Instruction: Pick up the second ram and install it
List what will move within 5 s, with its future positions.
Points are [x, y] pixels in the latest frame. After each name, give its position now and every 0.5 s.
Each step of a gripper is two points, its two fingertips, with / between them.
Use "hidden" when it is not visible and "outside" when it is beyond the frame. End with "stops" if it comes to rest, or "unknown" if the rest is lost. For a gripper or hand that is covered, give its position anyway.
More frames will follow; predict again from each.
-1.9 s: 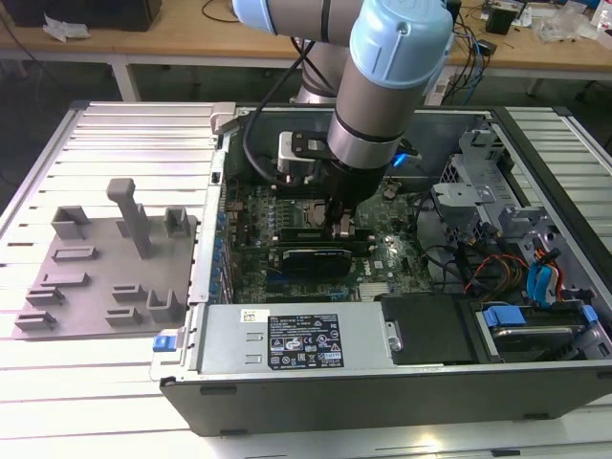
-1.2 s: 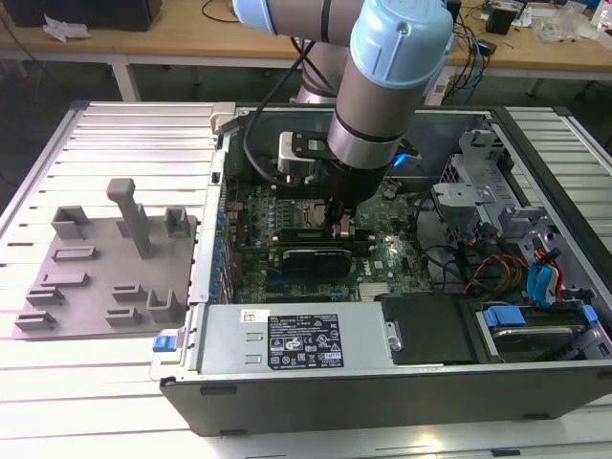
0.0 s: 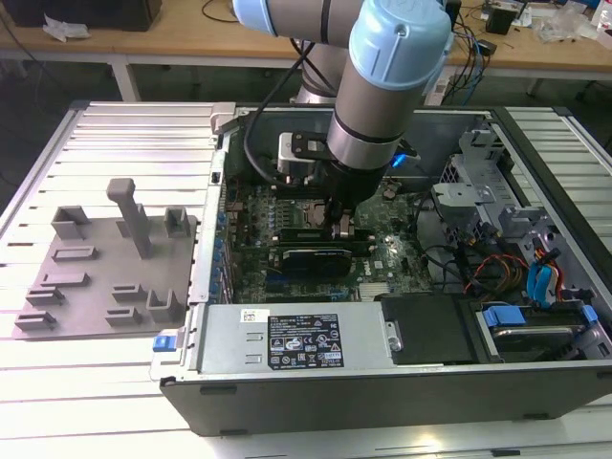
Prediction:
gripper: [325, 241]/[325, 241] [325, 241]/[325, 242] [325, 240]/[325, 241] [325, 242]/[325, 243] [325, 242]/[325, 243] [326, 229]/[326, 234] [328, 218]/[328, 218] [329, 215]/[329, 215] [329, 215]/[329, 215] [329, 215]/[329, 215] [343, 216]/[343, 216]

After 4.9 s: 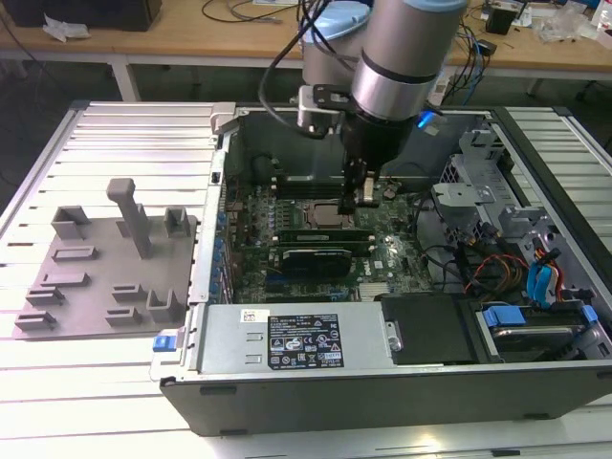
gripper: [339, 215]/[339, 215] [362, 219]/[362, 219] [363, 227]/[363, 227] [360, 237]/[360, 237] [361, 234]/[361, 234] [347, 233]/[347, 233] [322, 235]/[322, 235] [302, 235]/[302, 235] [299, 237]/[299, 237] [301, 234]/[301, 234] [314, 231]/[314, 231]

